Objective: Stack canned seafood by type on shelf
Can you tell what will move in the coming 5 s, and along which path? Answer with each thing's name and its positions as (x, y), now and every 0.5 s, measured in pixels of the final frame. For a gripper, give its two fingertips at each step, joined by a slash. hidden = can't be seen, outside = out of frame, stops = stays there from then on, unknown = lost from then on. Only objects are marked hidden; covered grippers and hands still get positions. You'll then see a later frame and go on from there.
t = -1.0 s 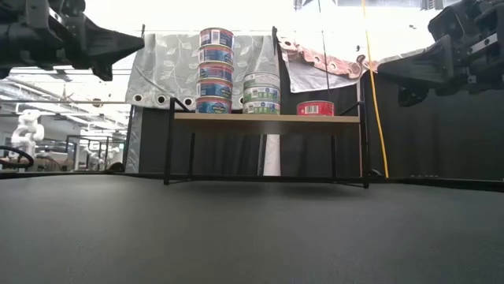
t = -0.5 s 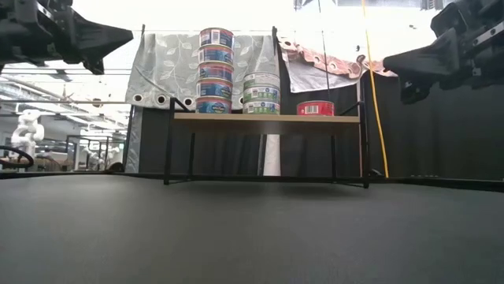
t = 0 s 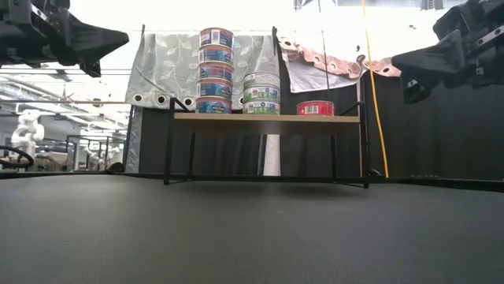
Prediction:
left gripper: (128, 39)/(127, 35) (125, 54)/(124, 50) (124, 59)/(122, 56) (123, 59)/(121, 55) (130, 67)/(128, 62) (133, 72)/(131, 67) stops
right gripper: (391, 62)/(393, 58) (402, 66)/(404, 62) (407, 65)/(408, 61) (402, 69)/(404, 64) stops

